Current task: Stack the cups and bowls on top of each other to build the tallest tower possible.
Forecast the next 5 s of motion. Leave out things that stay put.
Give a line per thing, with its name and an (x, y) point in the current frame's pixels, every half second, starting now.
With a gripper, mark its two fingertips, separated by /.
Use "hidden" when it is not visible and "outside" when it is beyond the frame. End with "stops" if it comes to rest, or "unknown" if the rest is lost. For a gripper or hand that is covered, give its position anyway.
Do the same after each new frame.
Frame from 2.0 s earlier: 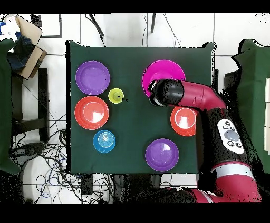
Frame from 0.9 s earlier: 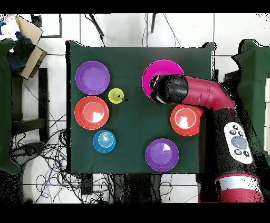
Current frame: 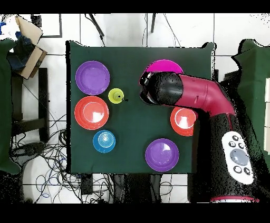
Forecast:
gripper: (151, 79)/(159, 84) (127, 76)/(136, 80) (109, 76)/(118, 80) (117, 76)/(124, 80) (127, 73)/(135, 77) (128, 70)/(135, 75) (126, 72)/(134, 77) (126, 81)/(133, 86) (124, 92)/(130, 98) (122, 93)/(129, 98) (118, 89)/(124, 94)

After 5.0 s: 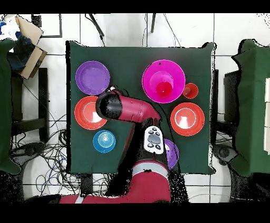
yellow-green cup: (116, 96) (116, 96) (117, 96) (119, 98) (123, 103) (116, 101) (111, 99) (112, 98) (118, 94) (124, 88) (125, 84)
gripper: (117, 88)/(123, 93) (115, 88)/(121, 93) (120, 94)/(127, 99) (125, 103)/(131, 108) (126, 107)/(132, 112) (114, 105)/(120, 109) (105, 104)/(111, 108) (111, 103)/(117, 107) (124, 97)/(131, 101) (129, 89)/(136, 93) (128, 81)/(135, 85)

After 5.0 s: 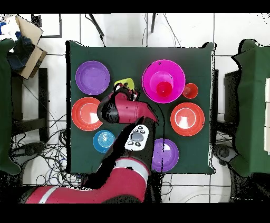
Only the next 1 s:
yellow-green cup: (125, 85) (121, 79) (116, 85)
gripper: (129, 84)/(136, 88) (124, 76)/(131, 80) (115, 79)/(122, 83)

